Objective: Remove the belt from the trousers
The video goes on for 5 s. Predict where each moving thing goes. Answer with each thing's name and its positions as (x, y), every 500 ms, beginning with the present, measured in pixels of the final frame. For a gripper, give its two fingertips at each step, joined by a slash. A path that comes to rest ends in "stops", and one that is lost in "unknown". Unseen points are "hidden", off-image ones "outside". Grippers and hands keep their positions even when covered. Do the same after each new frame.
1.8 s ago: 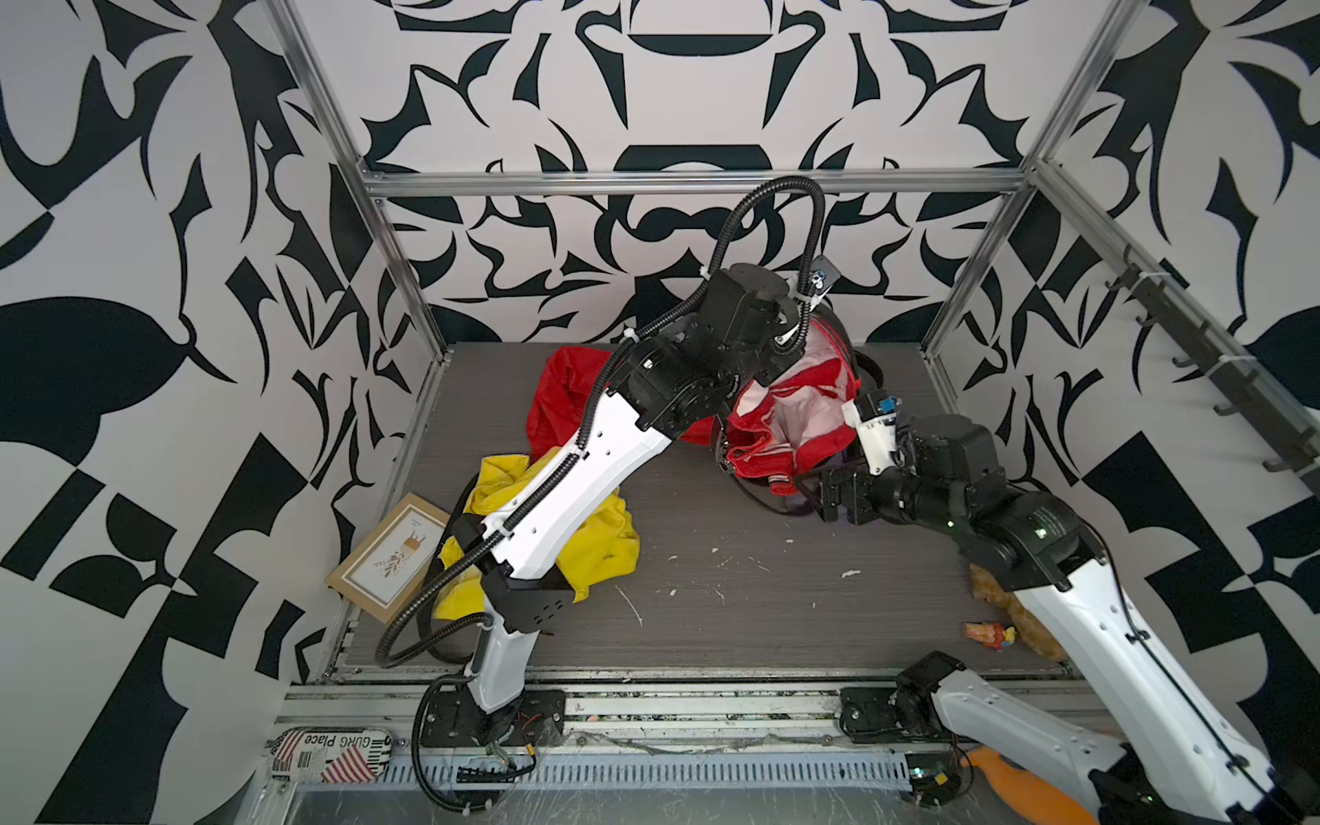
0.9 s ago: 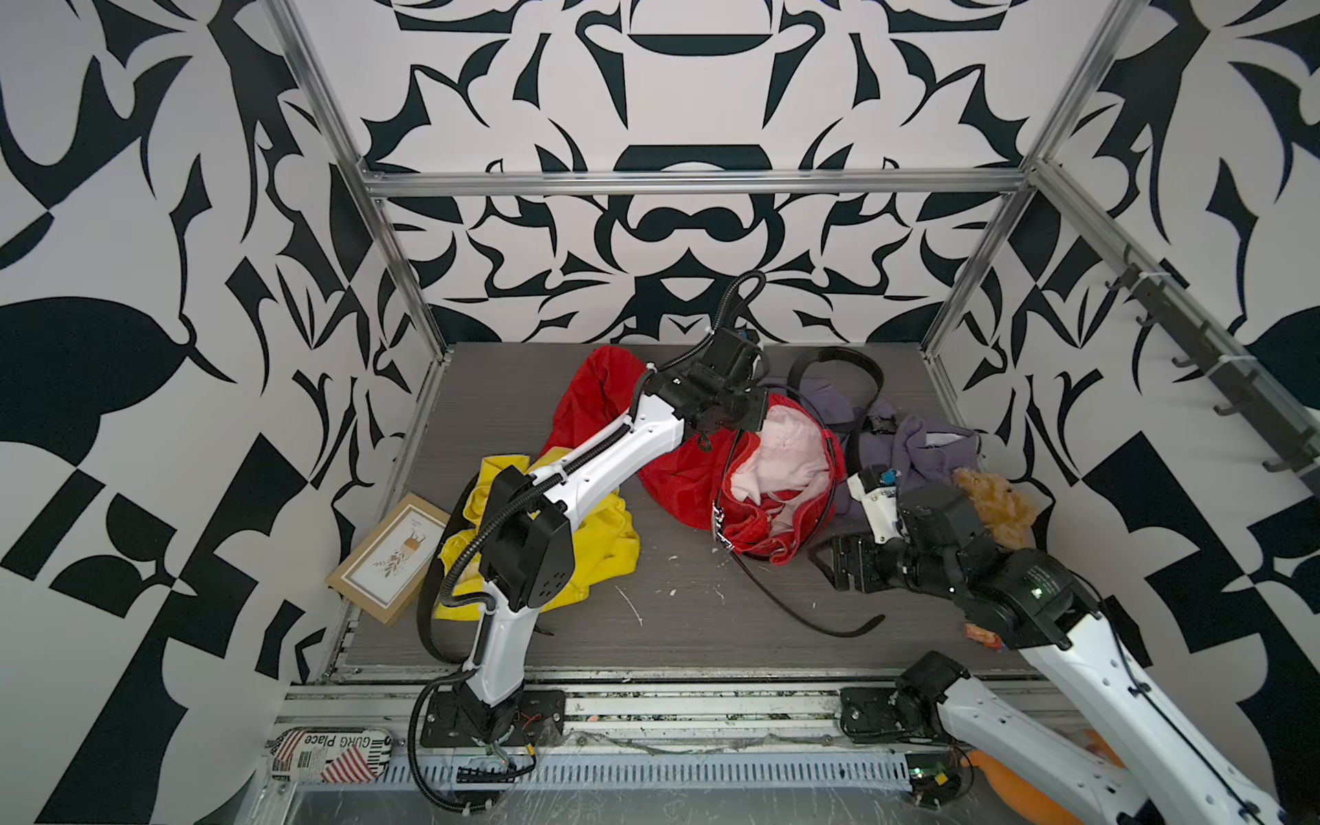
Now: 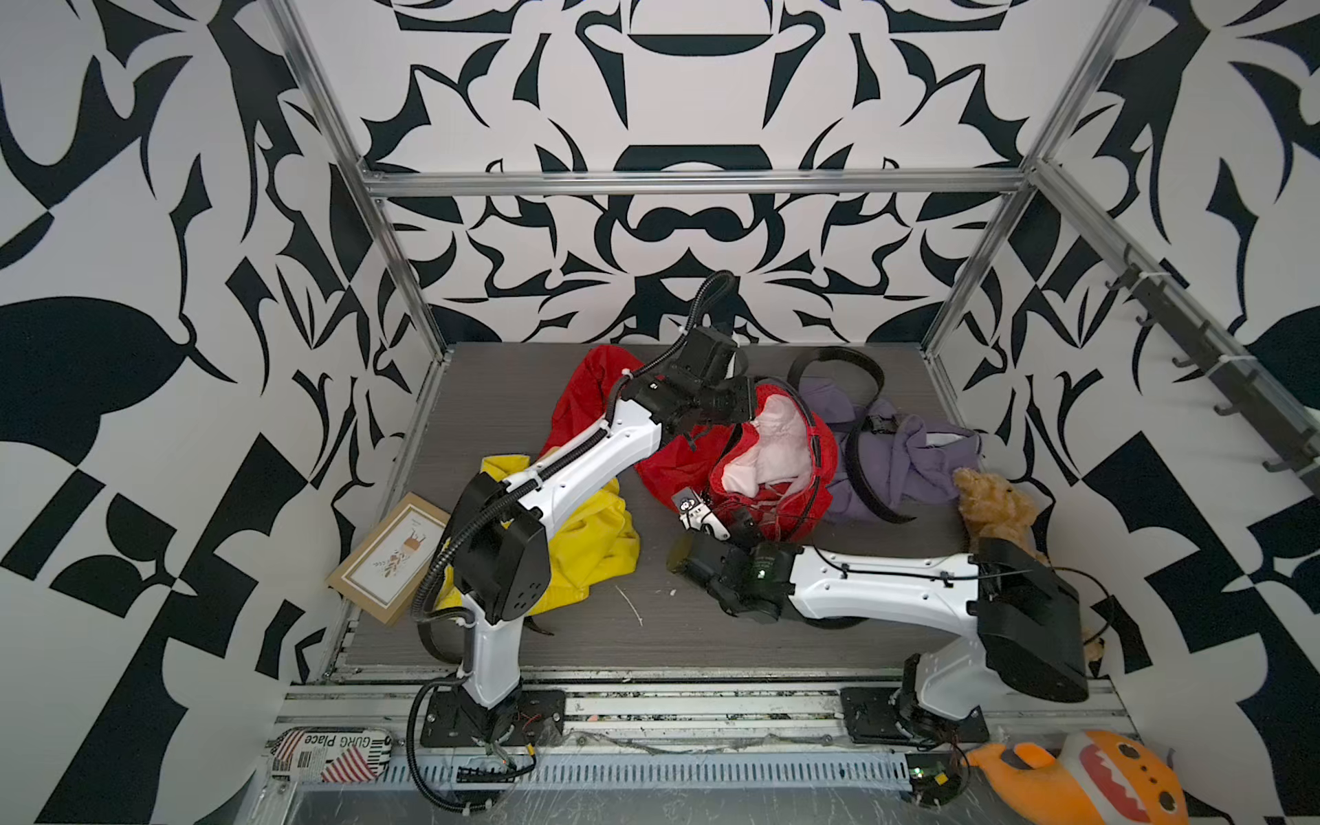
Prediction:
red trousers: (697, 448) (703, 421) (705, 388) (664, 445) (657, 448) (662, 443) (662, 438) (660, 437) (710, 431) (726, 412) (736, 400)
black belt with silver buckle: (763, 516) (761, 464) (751, 377) (709, 469) (691, 491) (692, 490) (688, 486) (690, 440) (765, 406) (821, 392) (833, 388)
robot's left gripper: (750, 399)/(752, 399) (724, 370)/(727, 370) (695, 331)/(698, 330) (645, 480)/(647, 479) (640, 482)/(642, 480) (642, 480)/(644, 479) (643, 479)/(645, 478) (618, 442)/(662, 420) (588, 405)/(640, 400) (655, 444)/(706, 460) (710, 400)/(711, 400)
robot's right gripper: (688, 543)/(732, 515) (730, 499)/(731, 498) (780, 429)/(780, 429) (758, 495)/(758, 495) (741, 515)/(759, 499) (719, 583)/(730, 544) (701, 561)/(703, 551) (713, 523)/(715, 516) (744, 390)/(749, 381) (757, 368)/(762, 358) (777, 355)/(782, 344)

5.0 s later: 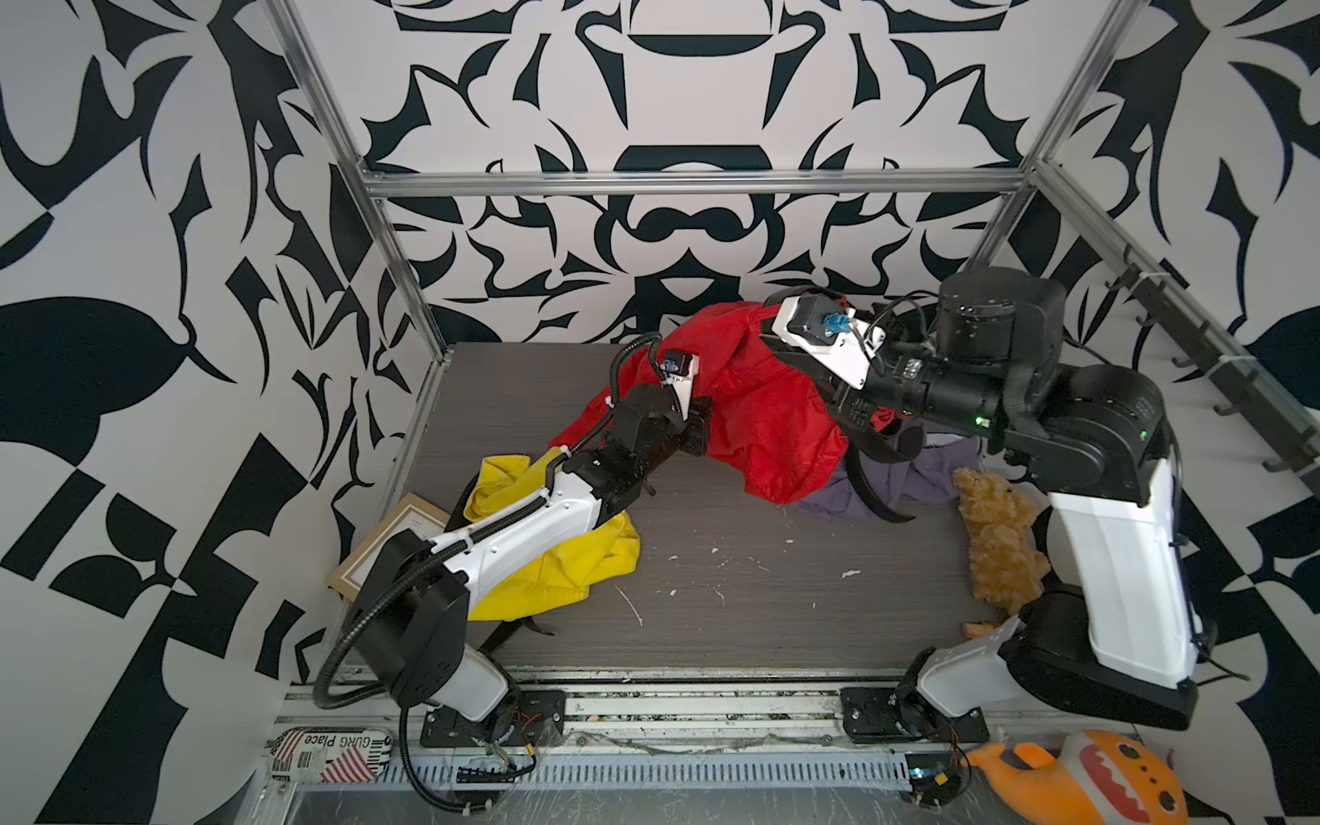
red trousers: (736, 400) (755, 427) (703, 523) (690, 546) (689, 548) (687, 562) (687, 569) (683, 569) (691, 556) (697, 544) (687, 540)
black belt with silver buckle: (833, 388) (839, 377) (784, 501) (777, 518) (783, 521) (772, 518) (773, 531) (773, 532) (785, 493) (763, 450) (749, 439)
robot's left gripper: (710, 400)/(711, 400) (724, 440)/(724, 440) (564, 514)/(620, 515) (638, 436)/(692, 459) (687, 449)/(702, 459) (666, 483)/(666, 483) (661, 489)/(662, 489) (658, 487)/(659, 487) (625, 472)/(656, 478) (678, 403)/(722, 436) (670, 442)/(691, 449)
robot's right gripper: (777, 355)/(782, 344) (778, 323)/(783, 313) (729, 481)/(731, 477) (732, 471)/(733, 467) (739, 478)/(739, 474) (743, 487)/(757, 479) (746, 500)/(774, 469) (734, 526)/(761, 498) (729, 481)/(740, 463) (730, 443)/(736, 424) (742, 436)/(748, 415)

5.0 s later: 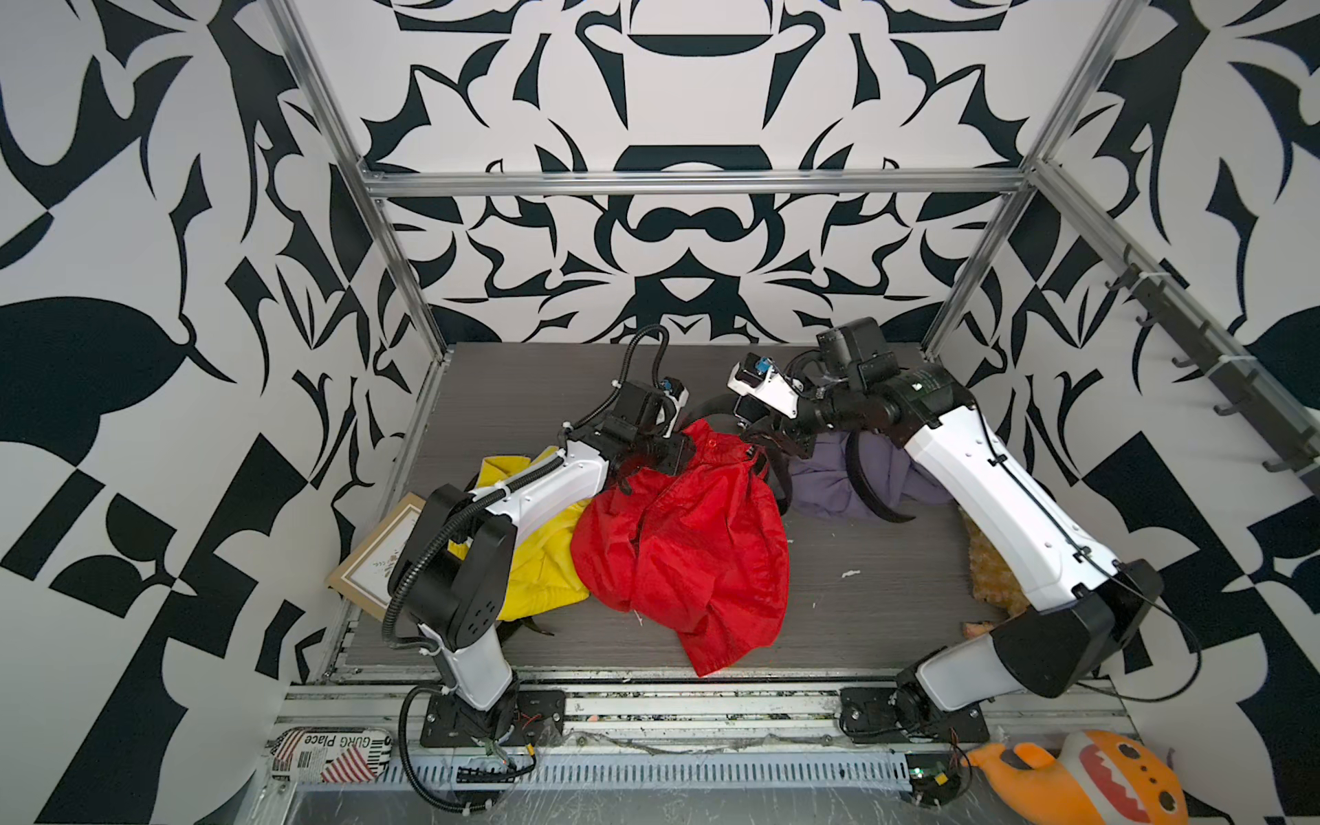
black belt with silver buckle: (749, 439) (751, 441) (753, 445) (753, 454) (746, 462) stops
robot's left gripper: (670, 442)/(691, 449) (667, 391)/(715, 425) (712, 402)/(712, 402) (682, 445)/(683, 445) stops
robot's right gripper: (742, 436)/(748, 415) (740, 444)/(745, 423) (738, 447)/(742, 428) (719, 458)/(722, 444) (750, 464)/(769, 436) (694, 482)/(710, 440) (694, 468)/(705, 431) (690, 468)/(699, 436) (694, 458)/(700, 436) stops

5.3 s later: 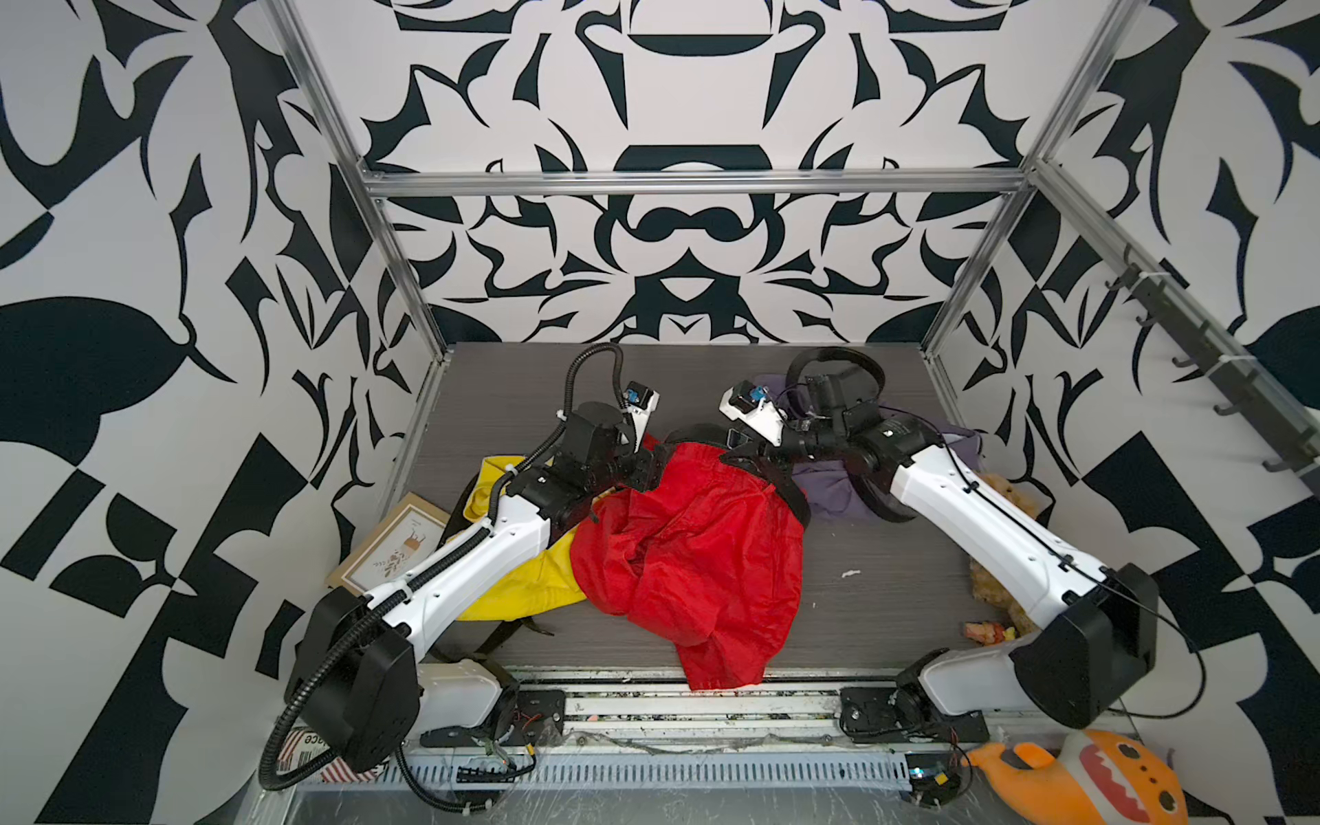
black belt with silver buckle: (738, 458) (749, 458) (749, 466) (745, 471) (740, 474) (739, 472) (722, 456) (672, 444) (642, 442) (649, 428) (662, 415)
robot's left gripper: (641, 434)/(673, 449) (679, 411)/(715, 444) (694, 440)/(695, 442) (676, 448)/(677, 449) (678, 449)/(679, 450) (677, 449)/(678, 450) (662, 442)/(663, 443) (587, 428)/(589, 428) (515, 452)/(516, 451) (559, 408)/(604, 394) (700, 450)/(742, 457)
robot's right gripper: (719, 460)/(725, 441) (717, 465)/(722, 445) (715, 462)/(722, 439) (701, 503)/(715, 454) (692, 476)/(703, 438) (696, 463)/(704, 440) (715, 458)/(722, 437) (736, 453)/(744, 432) (759, 455)/(770, 438) (765, 436)/(777, 421) (772, 416)/(785, 401)

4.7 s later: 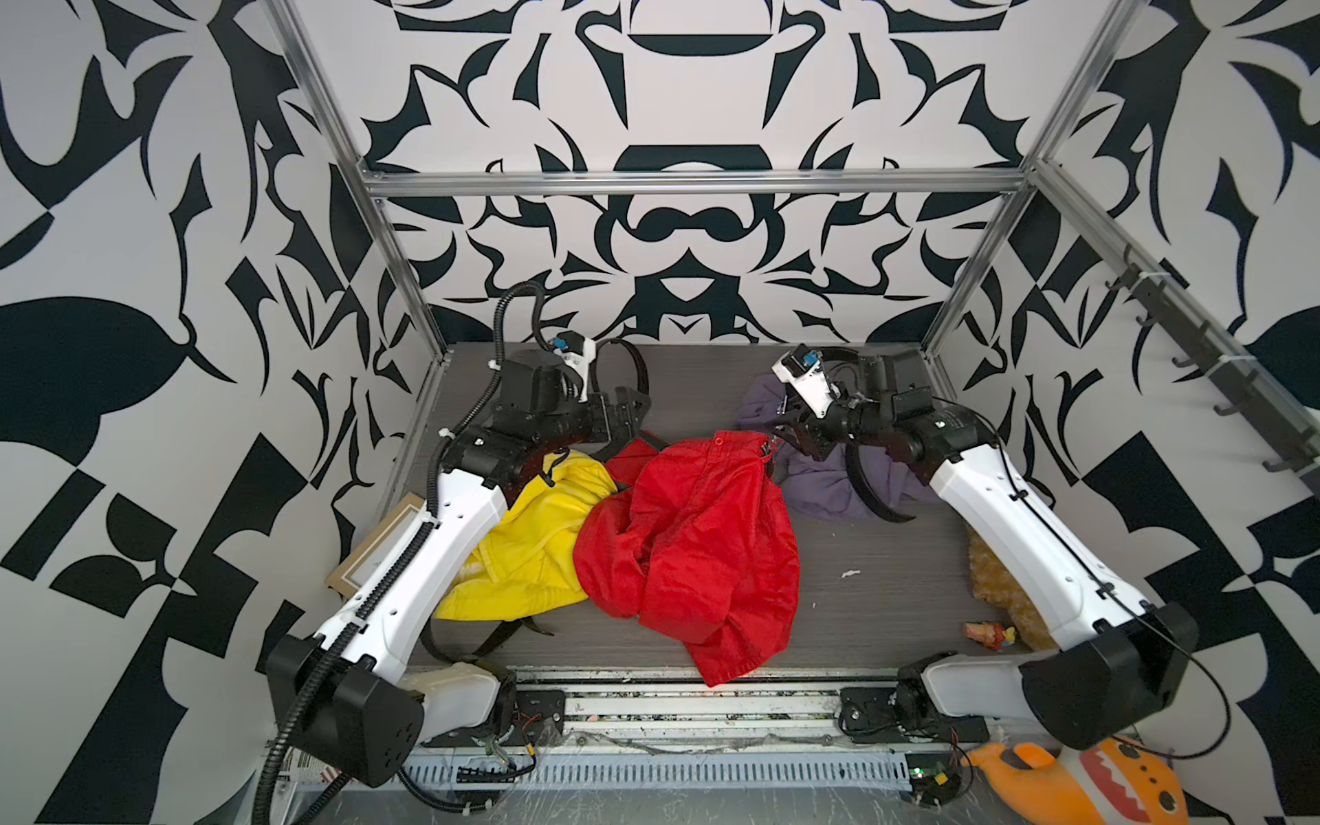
red trousers: (693, 547) (703, 549) (734, 534) (733, 534) (732, 538) (709, 553) (703, 557) (697, 560) (692, 553) (709, 531) (733, 505)
black belt with silver buckle: (652, 423) (668, 410) (679, 417) (679, 418) (679, 419) (672, 423) (668, 427) (670, 436) (669, 443) (690, 438) (704, 428)
robot's left gripper: (601, 407)/(648, 404) (727, 474)/(758, 478) (744, 460)/(781, 464) (760, 431)/(800, 447) (764, 406)/(783, 412) (726, 439)/(727, 440) (691, 483)/(692, 483) (670, 512)/(671, 513) (665, 508)/(666, 508) (626, 436)/(627, 437) (560, 408)/(562, 408)
robot's right gripper: (768, 425)/(781, 410) (774, 408)/(788, 394) (783, 374)/(798, 360) (772, 368)/(787, 354) (765, 372)/(780, 358) (778, 402)/(800, 381) (762, 438)/(792, 426) (713, 500)/(741, 493) (699, 501)/(713, 496) (766, 436)/(783, 432) (820, 424)/(842, 423)

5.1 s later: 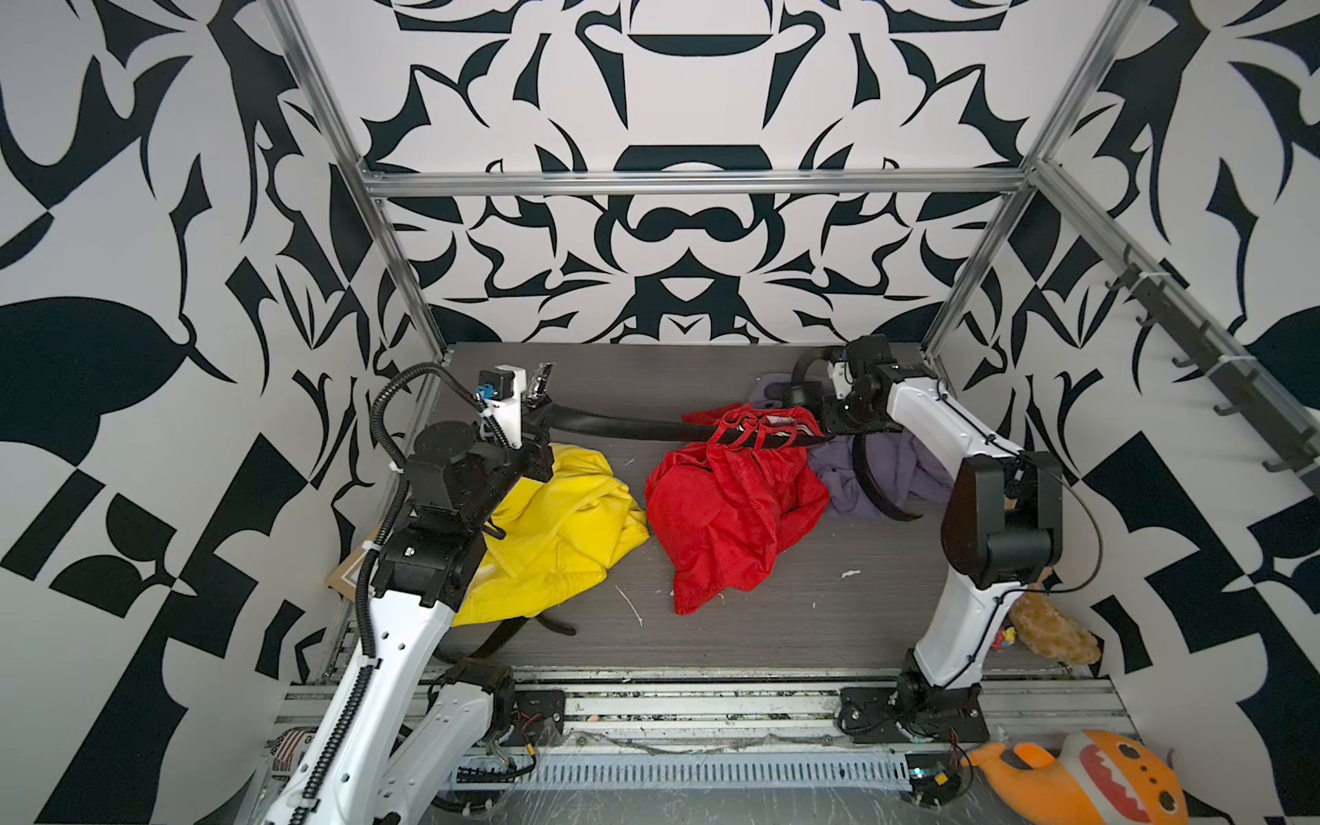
red trousers: (736, 501) (749, 493) (761, 493) (761, 493) (761, 493) (761, 493) (758, 527) (755, 544) (755, 547) (729, 528) (714, 522)
black belt with silver buckle: (701, 427) (691, 443) (699, 452) (699, 454) (699, 454) (699, 454) (692, 471) (669, 493) (664, 497) (659, 490) (654, 489)
robot's left gripper: (545, 405)/(546, 405) (522, 452)/(524, 452) (515, 487)/(561, 471) (672, 435)/(715, 457) (709, 418)/(738, 441) (730, 447)/(731, 448) (736, 483)/(736, 484) (727, 505)/(727, 506) (724, 507)/(724, 508) (694, 465)/(694, 466) (662, 442)/(663, 443)
robot's right gripper: (825, 427)/(847, 426) (842, 434)/(864, 434) (857, 435)/(879, 435) (850, 427)/(874, 426) (841, 426)/(867, 425) (837, 422)/(868, 420) (835, 402)/(872, 401) (780, 468)/(817, 461) (786, 493)/(825, 486) (788, 484)/(827, 480) (776, 478)/(812, 474)

